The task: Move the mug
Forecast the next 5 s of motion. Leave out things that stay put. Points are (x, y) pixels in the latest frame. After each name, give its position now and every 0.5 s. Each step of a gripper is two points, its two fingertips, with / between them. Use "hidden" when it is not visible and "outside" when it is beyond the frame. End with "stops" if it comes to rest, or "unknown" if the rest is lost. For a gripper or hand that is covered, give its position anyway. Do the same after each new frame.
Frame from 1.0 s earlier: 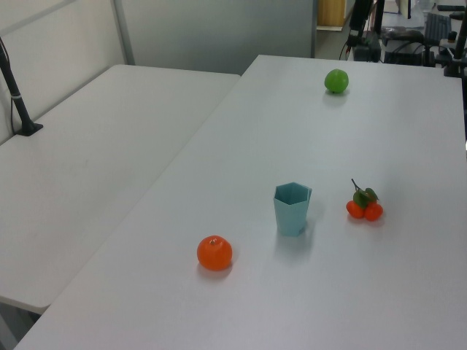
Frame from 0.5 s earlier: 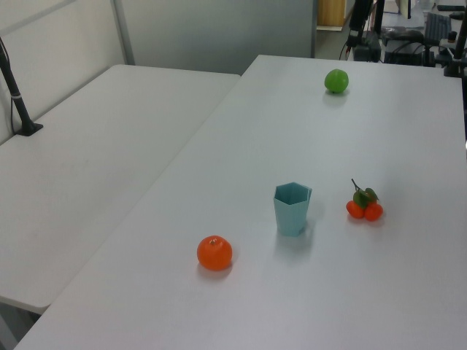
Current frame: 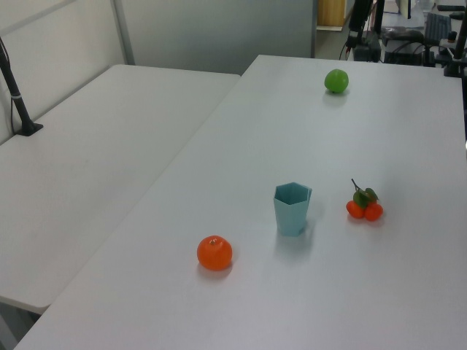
light blue hexagonal mug: (293, 209) (293, 209) (293, 209) (293, 209) (293, 209) (293, 209) (292, 208) (289, 208) (285, 207) (281, 205) (278, 195)
gripper: (358, 38)/(352, 47) (356, 39)/(353, 49) (347, 51)/(357, 63) (336, 81)/(351, 92) (320, 116)/(334, 127) (308, 147)/(322, 158) (301, 172)/(314, 184) (302, 184)/(314, 194) (305, 189)/(311, 193) (305, 188)/(310, 192) (302, 180)/(307, 184)

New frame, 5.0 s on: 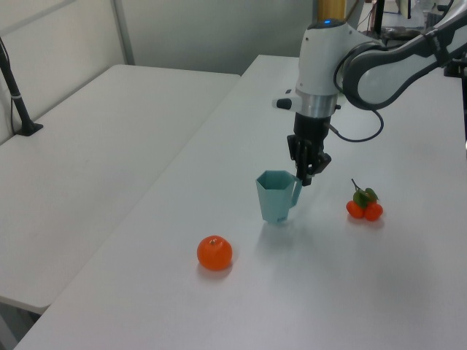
light blue hexagonal mug: (278, 195) (285, 155) (312, 108) (342, 84) (356, 94) (354, 120) (352, 133) stops
gripper: (302, 180)/(307, 184) (311, 141)/(316, 145) (338, 96)/(342, 99) (371, 71)/(374, 73) (384, 81)/(386, 83) (381, 109)/(382, 112) (378, 124)/(379, 128) (378, 128)/(379, 132) (378, 126)/(380, 134) (380, 100)/(381, 113) (372, 54)/(366, 65)

